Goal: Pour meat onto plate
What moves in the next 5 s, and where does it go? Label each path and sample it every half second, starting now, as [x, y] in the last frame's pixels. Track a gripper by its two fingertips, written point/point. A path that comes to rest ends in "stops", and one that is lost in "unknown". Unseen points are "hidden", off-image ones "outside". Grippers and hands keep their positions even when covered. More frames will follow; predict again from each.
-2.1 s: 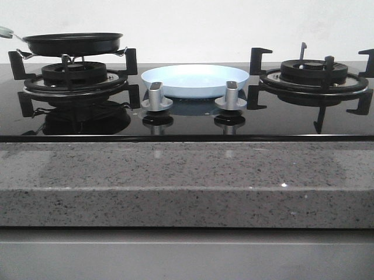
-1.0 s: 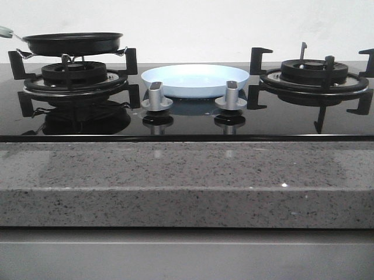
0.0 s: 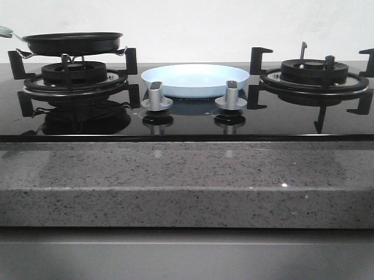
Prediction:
light blue plate: [195, 81] [195, 81] [195, 81] [195, 81] [195, 81] [195, 81] [195, 81] [194, 83] [192, 53] [193, 58] [195, 76]
robot's right gripper: outside outside outside [364, 47]/outside [273, 54]/[296, 61] [251, 83]/[271, 89] [247, 102]/[266, 107] [254, 104]/[257, 105] [254, 75]/[256, 75] [277, 54]/[279, 55] [274, 88]/[276, 88]

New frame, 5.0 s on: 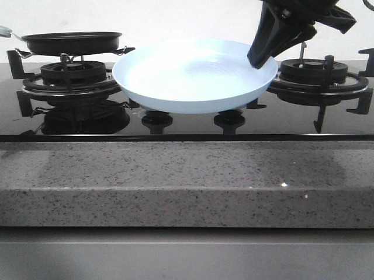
black frying pan: [72, 44] [72, 44] [72, 44] [72, 44] [73, 40] [99, 31] [131, 21] [164, 11] [171, 4] [171, 1] [159, 1]
brown meat slices: hidden hidden hidden hidden [71, 40] [98, 34] [133, 26] [167, 18] [178, 36] [185, 68] [187, 78]
robot's left gripper: outside outside outside outside/[11, 26] [12, 46]/[17, 35] [3, 10]/[7, 1] outside outside outside outside outside

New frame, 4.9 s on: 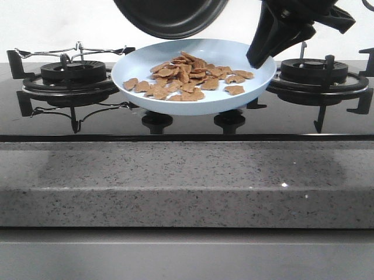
light blue plate: [194, 76] [194, 76] [194, 76] [194, 76] [194, 76] [194, 76] [194, 76] [193, 73] [189, 42] [189, 60] [191, 80]
black frying pan: [169, 1] [102, 0] [71, 5] [67, 36] [73, 44] stops
brown meat slices: [187, 78] [187, 78] [187, 78] [187, 78] [187, 78] [187, 78] [187, 78] [186, 74] [184, 42] [186, 61] [189, 80]
robot's left gripper: outside outside outside [5, 33]/[7, 24] [15, 61]/[22, 33] outside/[2, 14] outside outside outside outside outside
robot's right gripper: [273, 87]/[275, 88] [273, 87]/[275, 88] [273, 87]/[275, 88] [273, 87]/[275, 88] [273, 87]/[275, 88] [273, 87]/[275, 88] [273, 87]/[275, 88] [273, 87]/[275, 88] [261, 42]/[262, 43] [246, 71]/[247, 71] [249, 88]/[251, 89]

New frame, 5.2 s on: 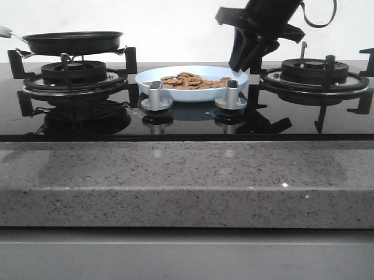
robot's right gripper: [247, 88]/[255, 90] [264, 29]/[280, 34] outside outside outside outside stops

